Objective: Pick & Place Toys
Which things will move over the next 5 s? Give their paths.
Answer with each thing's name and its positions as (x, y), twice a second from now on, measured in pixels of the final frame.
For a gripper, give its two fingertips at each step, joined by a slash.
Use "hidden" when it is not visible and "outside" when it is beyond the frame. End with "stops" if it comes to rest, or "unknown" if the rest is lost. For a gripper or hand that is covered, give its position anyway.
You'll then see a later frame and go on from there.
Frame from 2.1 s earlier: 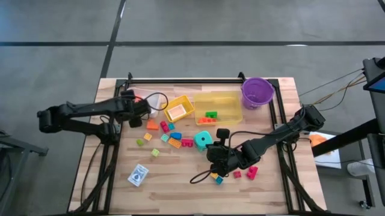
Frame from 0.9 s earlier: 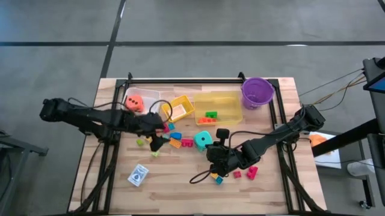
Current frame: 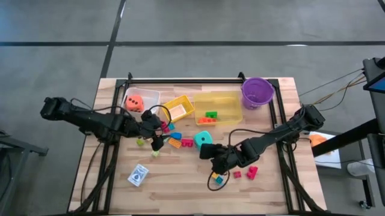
robot's right gripper: (204, 148)/(204, 148) (203, 157)/(203, 157) (213, 176)/(213, 176) (214, 181)/(214, 181) (222, 195)/(223, 192) (215, 200)/(219, 190) (217, 185)/(221, 176) (218, 182)/(222, 173) stops

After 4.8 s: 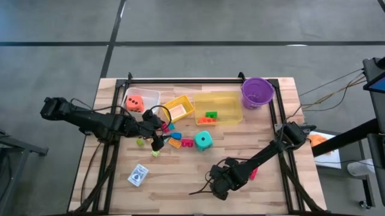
robot's left gripper: (165, 123)/(170, 136) (167, 122)/(172, 135) (172, 120)/(176, 133) (166, 114)/(170, 128) (165, 115)/(169, 129) stops
robot's right gripper: (220, 180)/(222, 176) (217, 176)/(219, 172) (215, 134)/(218, 130) (223, 111)/(226, 108) (223, 114)/(226, 111) (221, 116)/(224, 113) (220, 118)/(223, 115) (220, 118)/(224, 114) (219, 119)/(224, 113) (219, 115)/(224, 108) (218, 151)/(219, 142)

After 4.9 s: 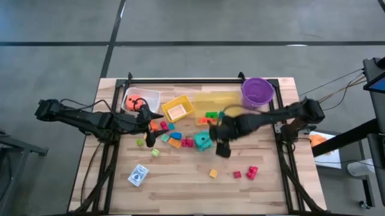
robot's right gripper: (218, 144)/(220, 135) (214, 166)/(217, 157) (210, 175)/(213, 166) (210, 175)/(214, 167) (212, 179)/(216, 170) (211, 178)/(215, 169) (214, 176)/(217, 167) (213, 174)/(215, 170) (210, 172)/(212, 168) (211, 155)/(213, 150) (217, 124)/(220, 120)

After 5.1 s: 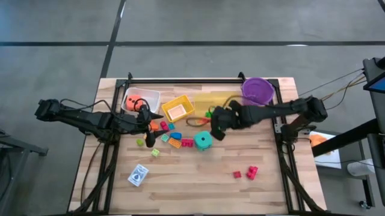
robot's right gripper: (218, 121)/(221, 116) (214, 110)/(216, 106) (224, 116)/(227, 113) (224, 119)/(226, 115) (222, 120)/(224, 117) (222, 121)/(224, 117) (220, 124)/(225, 116) (221, 121)/(226, 112) (223, 131)/(229, 121) (226, 164)/(234, 156) (234, 178)/(244, 171)

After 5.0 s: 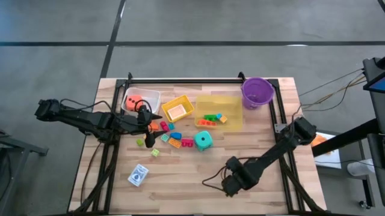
robot's right gripper: (234, 178)/(244, 171) (234, 180)/(243, 173) (234, 177)/(238, 174) (232, 179)/(240, 173) (231, 178)/(239, 172) (230, 176)/(238, 171) (232, 173)/(236, 171) (228, 153)/(232, 150) (220, 126)/(224, 123) (221, 119)/(224, 116) (213, 112)/(215, 108)

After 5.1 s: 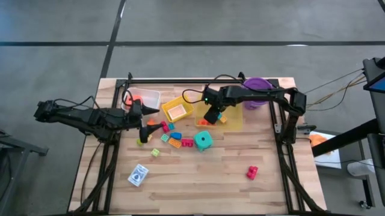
robot's right gripper: (213, 112)/(215, 108) (214, 110)/(217, 107) (214, 114)/(217, 110) (214, 113)/(216, 110) (214, 113)/(216, 110) (214, 115)/(218, 110) (213, 114)/(219, 107) (217, 125)/(222, 116) (233, 154)/(243, 148) (247, 168)/(258, 167) (250, 171)/(261, 170)

